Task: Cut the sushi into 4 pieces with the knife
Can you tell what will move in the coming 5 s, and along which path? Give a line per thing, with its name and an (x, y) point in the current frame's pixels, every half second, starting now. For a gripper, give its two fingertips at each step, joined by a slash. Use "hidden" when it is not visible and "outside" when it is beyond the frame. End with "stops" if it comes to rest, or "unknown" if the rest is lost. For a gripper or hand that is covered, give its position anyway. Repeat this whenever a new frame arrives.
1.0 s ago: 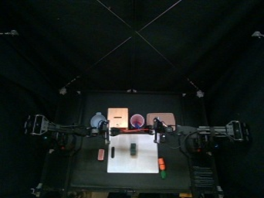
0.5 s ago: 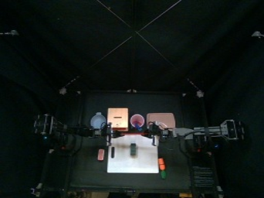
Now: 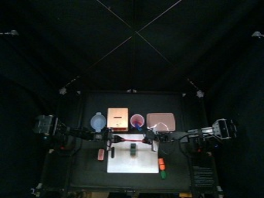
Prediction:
red knife: (132, 140) (133, 144) (133, 145) (133, 146) (134, 147) (134, 144) (134, 143) (134, 147) (134, 149) stops
sushi roll end piece: (133, 145) (133, 145) (133, 145) (133, 145) (134, 145) (134, 141) stops
robot's left gripper: (123, 142)/(123, 142) (125, 144)/(125, 145) (125, 144)/(125, 144) (126, 146)/(125, 146) (126, 147)/(126, 147) (127, 141)/(127, 141) (126, 141)/(126, 142) (125, 147)/(125, 148) stops
robot's right gripper: (143, 144)/(143, 143) (143, 145)/(143, 145) (142, 145)/(142, 145) (143, 146)/(143, 146) (143, 147)/(143, 147) (143, 142)/(143, 141) (143, 143)/(143, 143) (143, 150)/(143, 149) stops

